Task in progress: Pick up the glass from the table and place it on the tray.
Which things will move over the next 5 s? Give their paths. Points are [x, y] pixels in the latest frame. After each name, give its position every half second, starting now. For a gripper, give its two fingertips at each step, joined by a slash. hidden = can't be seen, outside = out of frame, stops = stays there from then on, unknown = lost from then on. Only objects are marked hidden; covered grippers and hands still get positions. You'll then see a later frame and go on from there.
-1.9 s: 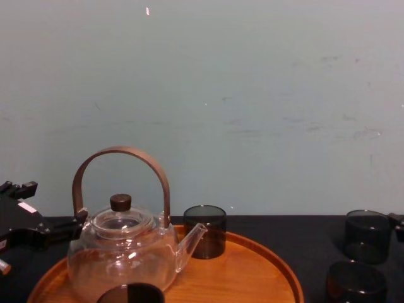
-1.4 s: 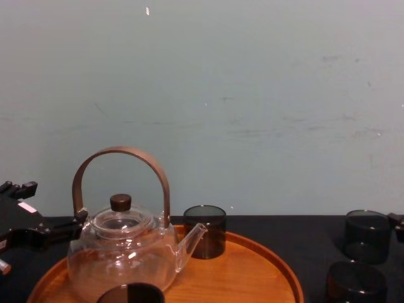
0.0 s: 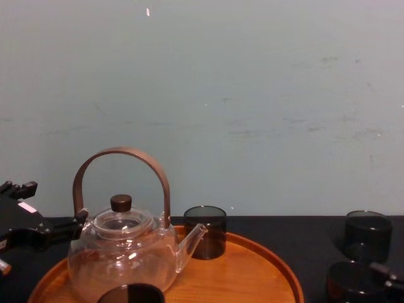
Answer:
smoky glass cup: [356, 290] [356, 290] [356, 290] [356, 290] [356, 290] [353, 291] [350, 291] [348, 291] [346, 290] [345, 290] [344, 286]
right gripper: [372, 270]/[403, 243] [365, 281]/[399, 256] [358, 292]/[394, 270] [350, 302]/[389, 283] [342, 302]/[381, 287] [332, 302]/[371, 287] [324, 302]/[364, 283] [317, 302]/[358, 280] [312, 302]/[353, 280] [312, 302]/[352, 280] [313, 298]/[351, 276]

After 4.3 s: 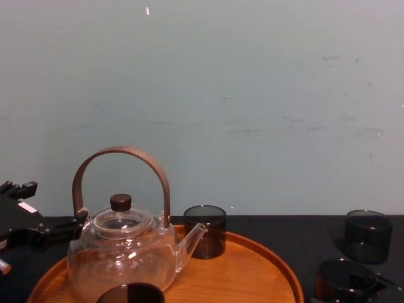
smoky glass cup: [346, 290] [345, 290] [343, 279] [341, 269] [330, 263] [320, 257] [309, 251] [285, 260] [260, 269] [235, 278] [232, 287]
right gripper: [312, 302]/[353, 280] [313, 302]/[351, 281] [312, 291]/[350, 268] [311, 279]/[349, 254] [300, 272]/[339, 247] [290, 266]/[328, 240] [279, 259]/[318, 233] [254, 271]/[293, 242] [229, 284]/[269, 251] [204, 297]/[244, 261] [200, 302]/[241, 270]

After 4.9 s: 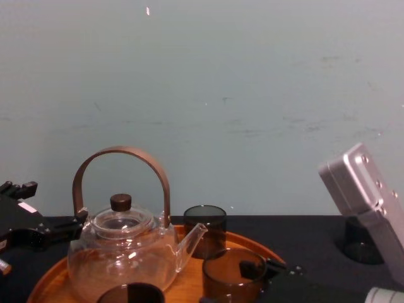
smoky glass cup: [234, 285] [225, 292] [220, 295] [221, 297] [221, 300] [220, 301] [221, 302] [223, 302] stops
right gripper: [202, 302]/[242, 269] [193, 302]/[234, 275] [189, 302]/[229, 279] [189, 302]/[229, 284] [188, 302]/[230, 286] [187, 302]/[231, 285] [191, 302]/[235, 286] [203, 302]/[246, 290] [226, 302]/[268, 293] [277, 302]/[319, 286] [323, 296]/[365, 269]

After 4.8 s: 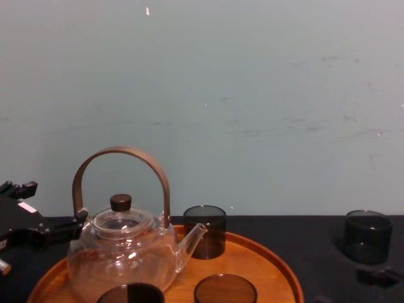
smoky glass cup: [367, 237] [367, 237] [367, 237] [367, 237] [367, 237] [367, 235] [362, 233] [360, 232] [360, 233] [362, 236] [357, 241]
right gripper: [317, 302]/[359, 275] [332, 286]/[374, 260] [348, 268]/[389, 246] [364, 251]/[403, 231] [362, 246]/[403, 226] [345, 237]/[384, 220] [336, 234]/[375, 218] [335, 234]/[371, 218] [336, 235]/[371, 220] [338, 238]/[372, 222] [333, 244]/[367, 227]

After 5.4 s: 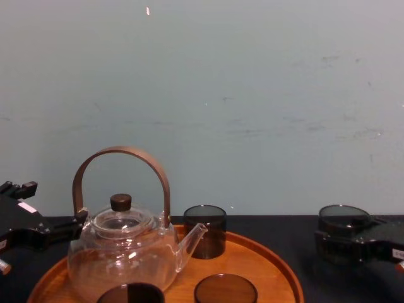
smoky glass cup: [343, 235] [323, 223] [300, 223] [284, 229] [262, 237] [254, 246] [252, 251] [250, 254] [249, 258] stops
right gripper: [318, 238]/[353, 221] [297, 227]/[333, 210] [274, 227]/[310, 209] [258, 234]/[293, 215] [237, 243]/[271, 223] [229, 252]/[264, 231] [227, 258]/[261, 237] [225, 260]/[262, 238] [224, 263]/[262, 239] [242, 280]/[278, 253] [250, 282]/[287, 254]

